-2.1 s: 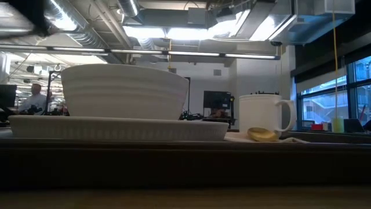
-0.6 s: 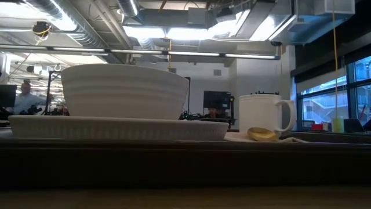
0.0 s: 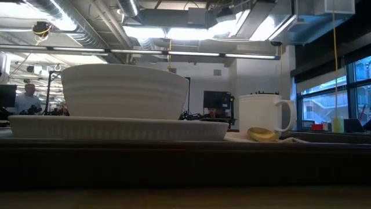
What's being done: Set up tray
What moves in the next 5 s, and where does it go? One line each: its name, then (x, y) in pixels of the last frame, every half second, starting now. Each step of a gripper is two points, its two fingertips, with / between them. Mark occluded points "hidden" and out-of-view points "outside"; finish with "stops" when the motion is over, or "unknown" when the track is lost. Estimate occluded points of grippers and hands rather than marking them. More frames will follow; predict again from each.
gold fork: (161, 1) (191, 2) (278, 26) (302, 70) (306, 99) (302, 103) (296, 102) (292, 102) stops
robot's right gripper: outside outside outside (242, 25)/(242, 25) (245, 59)/(245, 59) (247, 72)/(247, 72) (245, 68)/(245, 69) stops

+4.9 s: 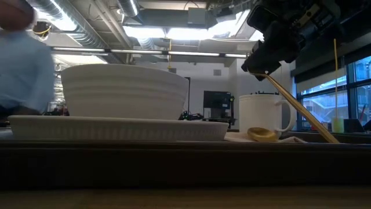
gold fork: (292, 103) (291, 104) (289, 105) (288, 107) (288, 108) (288, 108) (290, 114) (285, 122) (279, 130) (271, 139) (271, 139)
robot's right gripper: (245, 67)/(243, 69) (247, 64)/(241, 71) (245, 66)/(239, 72) (243, 68)/(237, 73) (242, 69)/(236, 73) (242, 69)/(236, 73) (239, 81)/(233, 84) (234, 96)/(229, 97) (233, 97)/(228, 98) (219, 61)/(218, 70) (264, 64)/(268, 72)

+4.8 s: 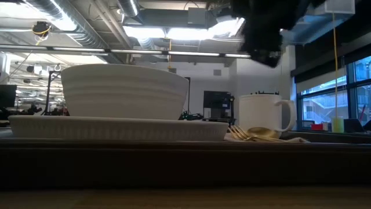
robot's left gripper: outside (105, 13)/(107, 11) (105, 13)/(106, 11) (105, 13)/(106, 11) (106, 12)/(107, 11) (106, 13)/(107, 11) (85, 34)/(89, 33) (48, 68)/(58, 70) (51, 82)/(63, 85) (57, 85)/(70, 87) (69, 87)/(86, 89)
robot's right gripper: (240, 36)/(239, 51) (278, 102)/(286, 107) (277, 125)/(278, 126) (311, 138)/(311, 138) (314, 158)/(314, 158) (315, 144)/(315, 144) (282, 17)/(282, 17) outside (286, 7)/(285, 7) (289, 10)/(288, 11) (289, 10)/(288, 11)

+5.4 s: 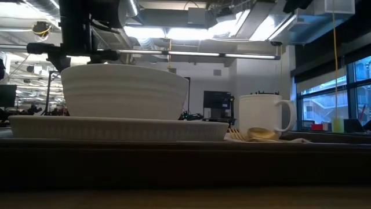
gold knife: hidden hidden hidden hidden hidden (153, 64) (192, 39) (229, 18) (228, 21) (229, 22) (232, 29)
robot's left gripper: (72, 88)/(90, 89) (53, 121)/(72, 121) (56, 131)/(70, 131) (57, 136)/(63, 136) (74, 127)/(75, 127) (156, 62)/(156, 62) (195, 38)/(195, 37) outside (232, 11)/(233, 11) stops
robot's right gripper: (288, 11)/(287, 12) (280, 17)/(280, 18) (275, 31)/(275, 31) (278, 29)/(278, 29) (269, 27)/(269, 27) (253, 24)/(253, 25) (240, 6)/(242, 16) (260, 7)/(261, 18) outside outside outside

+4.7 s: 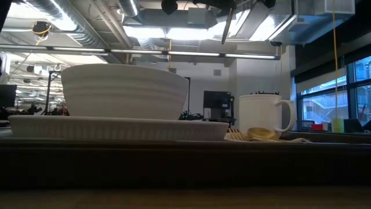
gold knife: (229, 21) (234, 34) (261, 48) (288, 62) (298, 69) (283, 67) (271, 86) (261, 109) (259, 118) (264, 118) (264, 118)
robot's left gripper: (233, 10)/(233, 10) (234, 11)/(234, 11) outside outside outside outside (222, 1)/outside (222, 4)/(225, 2) (221, 7)/(223, 5) stops
robot's right gripper: outside outside outside (250, 5)/(250, 5) (246, 27)/(246, 27) (235, 22)/(235, 22) (228, 46)/(228, 46) (221, 63)/(221, 63) (220, 86)/(219, 88) (222, 83)/(222, 88) (223, 83)/(222, 87)

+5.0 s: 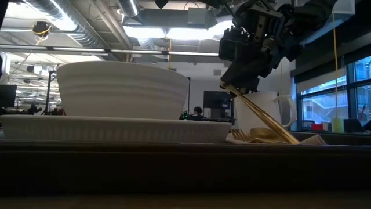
gold knife: (264, 118) (262, 118) (262, 128) (267, 144) (267, 145) (267, 145) (267, 145) (267, 145) (266, 145) stops
robot's left gripper: (221, 7)/(223, 5) (221, 7)/(223, 6) (221, 7)/(223, 6) (221, 8)/(224, 6) outside (137, 28)/(139, 28) (120, 30)/(120, 30) (129, 28)/(129, 28) (131, 28)/(132, 27) stops
robot's right gripper: (223, 83)/(222, 87) (223, 81)/(221, 89) (220, 82)/(219, 93) (219, 73)/(217, 85) outside/(239, 5) (262, 21)/(264, 27) (244, 100)/(247, 103) (241, 116)/(254, 123) (250, 122)/(261, 128) (250, 139)/(259, 143) (253, 144)/(263, 148)

